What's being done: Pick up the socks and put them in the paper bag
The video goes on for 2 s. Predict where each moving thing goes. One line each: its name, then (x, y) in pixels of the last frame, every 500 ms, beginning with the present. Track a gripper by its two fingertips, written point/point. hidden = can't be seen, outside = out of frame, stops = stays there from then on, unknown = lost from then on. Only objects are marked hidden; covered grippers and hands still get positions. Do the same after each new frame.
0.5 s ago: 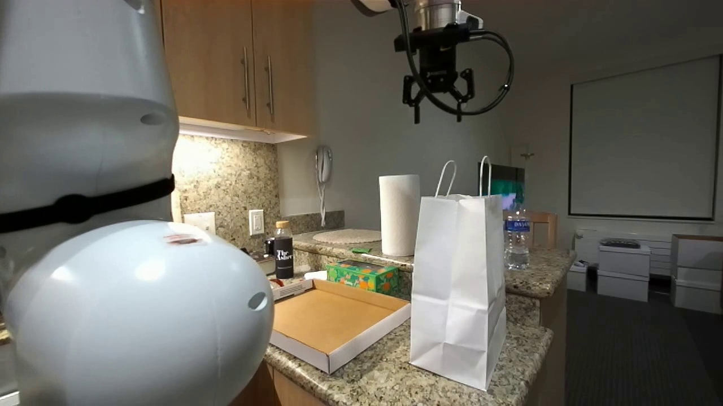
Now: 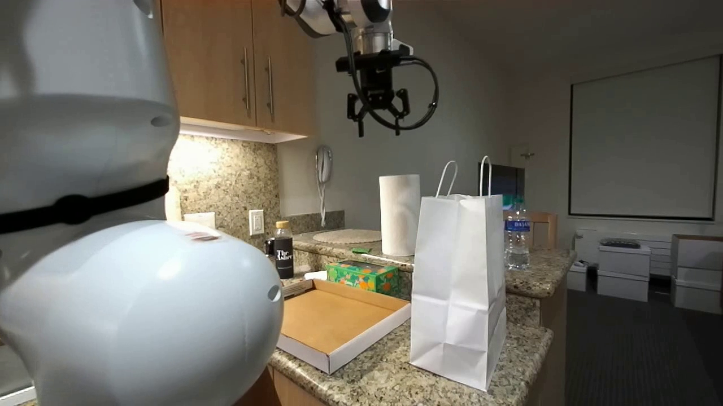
gripper: (397, 136)/(364, 137) (361, 188)/(331, 187) (355, 240)/(334, 232) (354, 252)/(335, 242) (355, 256)/(333, 249)

